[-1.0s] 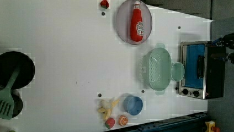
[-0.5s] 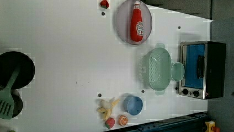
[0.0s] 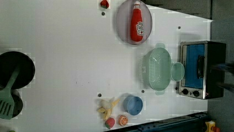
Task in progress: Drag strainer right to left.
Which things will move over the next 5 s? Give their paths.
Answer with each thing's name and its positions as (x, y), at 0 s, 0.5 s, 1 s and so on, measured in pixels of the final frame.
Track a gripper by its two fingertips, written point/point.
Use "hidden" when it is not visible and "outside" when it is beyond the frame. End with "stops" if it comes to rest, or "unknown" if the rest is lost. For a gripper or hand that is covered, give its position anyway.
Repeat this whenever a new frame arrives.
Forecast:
green oval strainer: (158, 69) (158, 69) (157, 69) (156, 69) (150, 69) (143, 71) (135, 72) (127, 70) (117, 67) (108, 66) (97, 68)
black robot gripper: (211, 67)/(216, 84) (159, 73)/(168, 86) (151, 66)/(156, 80) (148, 63)/(151, 77) (141, 62)/(143, 76) (133, 63)/(134, 78) (124, 64)/(125, 79) (114, 61)/(115, 78) (105, 58)/(105, 75) (94, 57)/(94, 75) (81, 59)/(82, 78)

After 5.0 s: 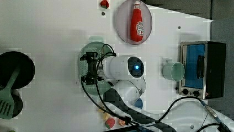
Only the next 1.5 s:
black robot gripper: (80, 59)/(82, 78) (77, 63)/(79, 82) (111, 62)/(119, 81) (130, 61)/(141, 80)

